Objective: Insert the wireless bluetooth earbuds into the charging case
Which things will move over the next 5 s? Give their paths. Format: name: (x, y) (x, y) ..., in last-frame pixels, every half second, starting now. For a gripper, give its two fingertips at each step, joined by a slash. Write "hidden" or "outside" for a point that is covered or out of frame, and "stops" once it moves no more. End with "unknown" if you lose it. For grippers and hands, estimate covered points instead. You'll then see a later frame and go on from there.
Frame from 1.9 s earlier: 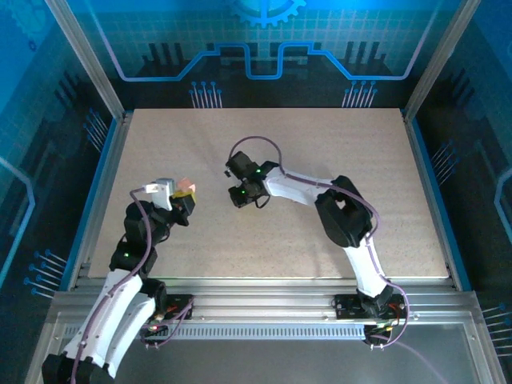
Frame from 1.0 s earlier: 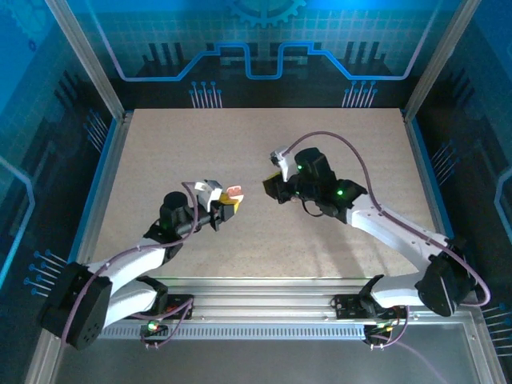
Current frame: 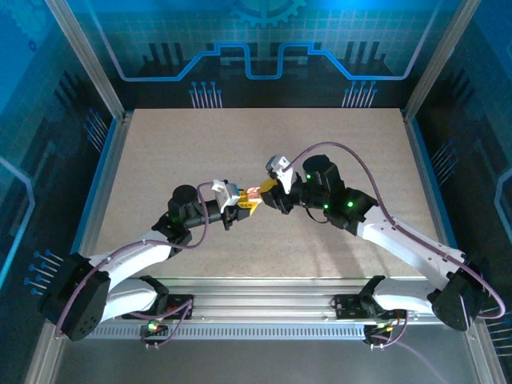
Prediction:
pink earbud: (258, 192) (253, 191) (250, 192) (248, 193) (248, 195) (249, 196) (249, 197) (249, 198) (248, 198) (248, 198) hidden

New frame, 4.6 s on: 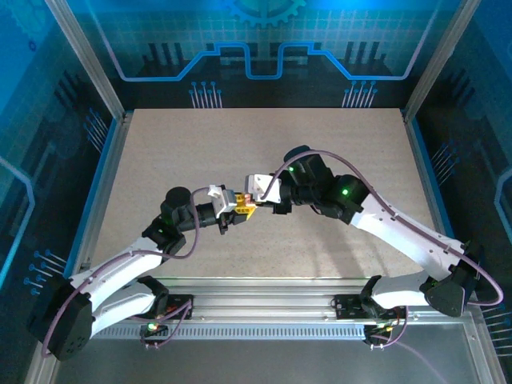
robot's right gripper: (255, 197)/(256, 190) (253, 199)/(253, 192) (252, 199)/(252, 191) (251, 195)/(251, 188) (252, 194)/(252, 186) (250, 193)/(251, 186) (250, 193)/(251, 186) (251, 197)/(251, 189) (253, 198)/(255, 185) (262, 199)/(266, 184) (258, 202)/(261, 190)

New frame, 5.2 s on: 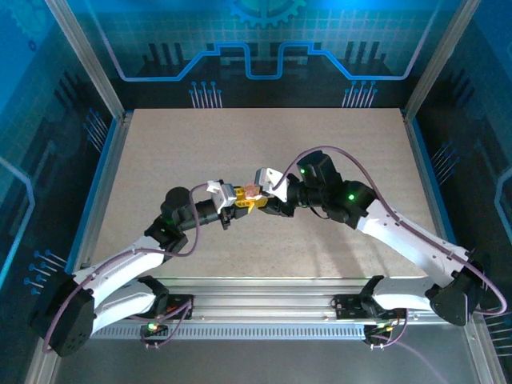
pink charging case: (252, 191) (252, 191) (251, 192) (247, 196) (244, 200) (240, 200) (238, 200) (238, 200) (238, 200) (238, 202) (243, 200)
pink earbud: (250, 193) (250, 193) (249, 193) (246, 197) (242, 201) (239, 202) (237, 202) (237, 202) (237, 202) (237, 203) (243, 201)
robot's left gripper: (252, 194)/(254, 199) (252, 195)/(254, 200) (250, 193)/(253, 197) (246, 199)/(249, 203) (241, 205)/(244, 209) (238, 205)/(241, 209) (237, 205)/(240, 208) (236, 204)/(239, 208) (235, 205)/(239, 209) (235, 206)/(239, 209) (239, 207)/(242, 210)
robot's right gripper: (256, 202)/(259, 191) (254, 203)/(256, 193) (267, 186)/(271, 176) (291, 181)/(296, 173) (299, 201)/(298, 189) (295, 201)/(291, 192) (294, 204)/(289, 197) (295, 205)/(291, 198) (296, 203)/(294, 198) (295, 201)/(294, 199) (293, 194)/(292, 192)

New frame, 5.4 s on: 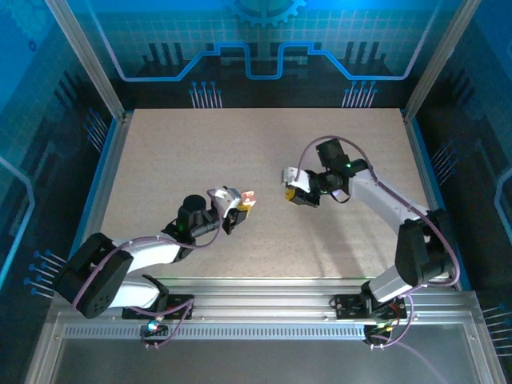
pink charging case: (248, 198) (260, 194) (265, 191) (264, 189) (263, 188) (262, 187) (262, 187) (262, 186) (263, 187) (266, 191) (267, 193)
pink earbud: (247, 200) (258, 195) (263, 192) (263, 190) (261, 189) (260, 189) (260, 189) (260, 189) (261, 190) (262, 192) hidden
pink earbud: hidden (285, 189) (277, 185) (268, 184) (265, 184) (264, 184) (263, 184) (261, 185) (260, 187) (261, 189) hidden
robot's left gripper: (246, 203)/(249, 206) (259, 198)/(262, 201) (264, 194)/(267, 198) (264, 192)/(267, 197) (263, 190)/(266, 194) (263, 189)/(266, 194) (263, 189)/(266, 194) (263, 189)/(265, 194) (262, 189)/(265, 193) (266, 198)/(268, 203) (269, 199)/(271, 204)
robot's right gripper: (287, 198)/(287, 195) (286, 190)/(287, 188) (282, 184)/(283, 181) (268, 184)/(269, 181) (268, 185)/(269, 182) (267, 183)/(268, 180) (267, 185)/(268, 181) (267, 188)/(269, 182) (273, 195)/(278, 181) (283, 205)/(290, 184) (278, 212)/(281, 191)

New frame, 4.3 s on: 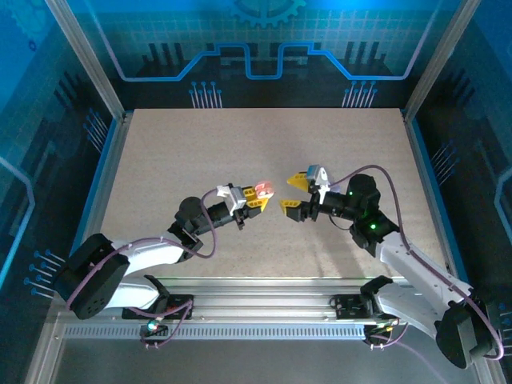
pink charging case: (265, 190) (267, 192) (269, 195) (270, 198) (270, 198) (270, 198) (272, 199) (274, 200) (287, 195) (300, 190) (306, 188)
robot's left gripper: (264, 193)/(267, 198) (268, 199)/(270, 204) (269, 198)/(271, 203) (270, 198)/(271, 204) (270, 198)/(271, 204) (270, 198)/(271, 204) (270, 199)/(272, 204) (268, 194)/(272, 206) (264, 183)/(274, 206) (256, 184)/(273, 205) (256, 188)/(274, 205)
robot's right gripper: (280, 200)/(288, 181) (281, 209)/(284, 188) (272, 212)/(272, 191) (282, 211)/(281, 190) (281, 207)/(280, 190) (276, 206)/(274, 191) (274, 205)/(273, 195) (275, 202)/(275, 197) (289, 198)/(290, 193) (299, 188)/(302, 185) (305, 186)/(308, 185)

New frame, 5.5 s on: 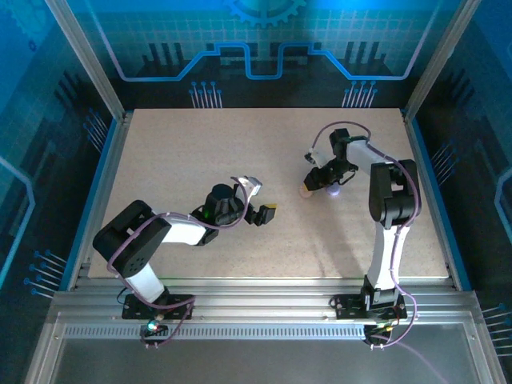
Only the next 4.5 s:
robot's left gripper: (257, 189)/(275, 205) (256, 187)/(274, 202) (254, 184)/(273, 198) (238, 168)/(260, 180) (178, 158)/(206, 158) (163, 184)/(190, 182) (160, 180)/(187, 177) stops
robot's right gripper: (305, 189)/(309, 188) (307, 189)/(313, 187) (309, 185)/(317, 184) (318, 174)/(329, 171) (328, 198)/(353, 191) (334, 189)/(360, 182) (333, 184)/(359, 178) (325, 184)/(350, 177) stops

